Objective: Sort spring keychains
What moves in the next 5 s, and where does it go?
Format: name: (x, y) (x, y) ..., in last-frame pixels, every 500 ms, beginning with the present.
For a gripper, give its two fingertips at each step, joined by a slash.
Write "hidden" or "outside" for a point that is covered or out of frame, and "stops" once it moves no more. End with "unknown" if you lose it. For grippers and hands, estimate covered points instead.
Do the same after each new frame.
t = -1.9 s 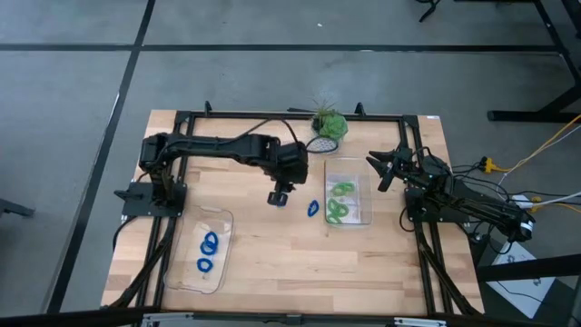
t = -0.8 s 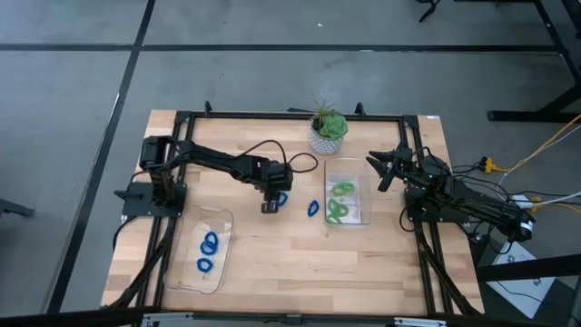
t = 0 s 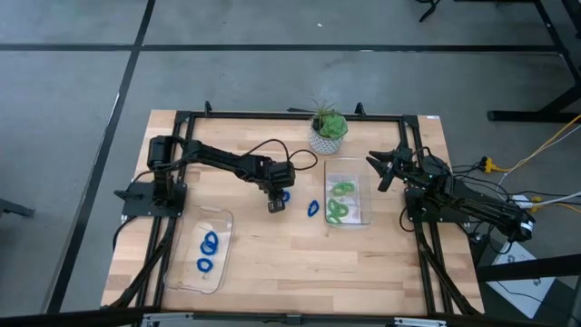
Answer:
blue spring keychain: (283, 196) (282, 199) (287, 192) (288, 183) (278, 196) (251, 231) (217, 256) (184, 269) (176, 263) (182, 257) (187, 248)
robot's left gripper: (281, 193)/(281, 196) (281, 195)/(281, 195) (286, 187)/(286, 187) (288, 175)/(288, 175) (276, 189)/(276, 189) (252, 223)/(252, 223) (218, 257)/(217, 257) (183, 265)/(183, 266) (176, 259)/(176, 260) (183, 253)/(183, 254) (186, 244)/(186, 245)

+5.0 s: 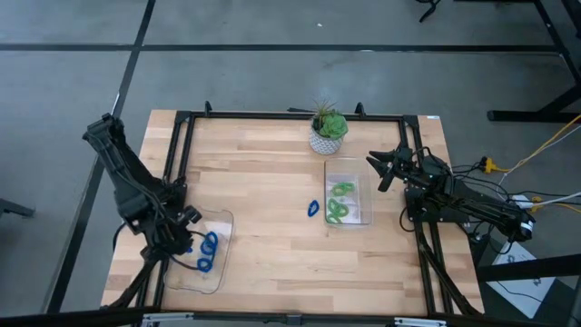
blue spring keychain: (187, 248) (191, 249) (196, 249) stops
robot's left gripper: (186, 244)/(186, 245) (195, 235)/(194, 237) (195, 235)/(191, 240) (196, 234)/(190, 241) (194, 235)/(188, 242) (194, 253)/(188, 260) (203, 252)/(198, 258) (229, 230)/(224, 238) (266, 204)/(264, 212) (298, 183)/(298, 191) (310, 189)/(310, 196)

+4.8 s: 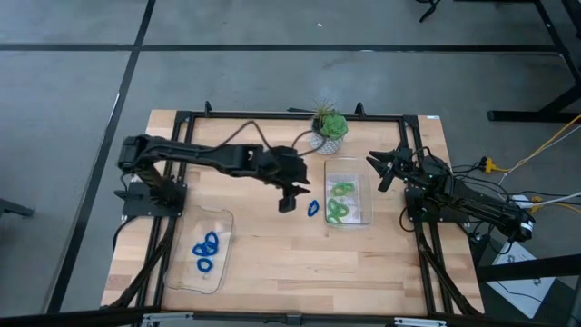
blue spring keychain: (313, 208) hidden hidden hidden hidden hidden hidden hidden hidden (300, 166) (298, 179)
robot's left gripper: (310, 183)/(310, 191) (309, 194)/(309, 201) (310, 204)/(308, 211) (317, 208)/(313, 216) (314, 212)/(310, 219) (312, 211)/(309, 218) (305, 210)/(304, 212) (301, 207)/(301, 208) (303, 194)/(303, 195) (302, 171)/(302, 173) (297, 183)/(297, 184)

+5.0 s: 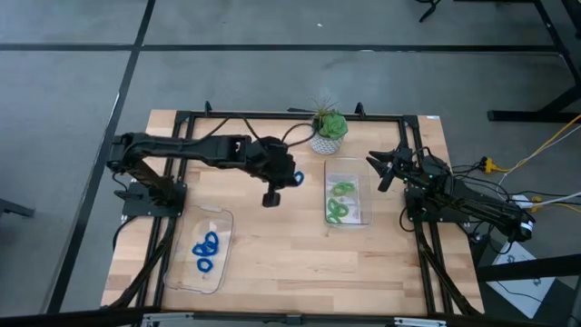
blue spring keychain: (298, 179) (272, 207) (238, 233) (202, 238) (174, 242) (179, 238) (185, 235) (194, 234) (199, 237) stops
robot's left gripper: (297, 183)/(297, 184) (276, 213)/(275, 215) (236, 237)/(235, 239) (183, 246)/(181, 248) (168, 246)/(166, 247) (176, 243)/(175, 244) (182, 239)/(181, 240) (194, 237)/(193, 238) (198, 240)/(197, 241) stops

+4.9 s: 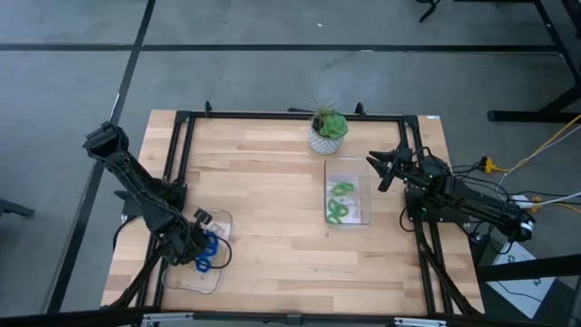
robot's left gripper: (201, 240)/(198, 244) (203, 239)/(198, 245) (209, 237)/(203, 245) (214, 229)/(210, 238) (213, 222)/(209, 230) (223, 208)/(220, 213) (232, 193)/(231, 195) (232, 187)/(232, 187) (230, 182)/(230, 182) (231, 177)/(231, 177) (231, 176)/(231, 177)

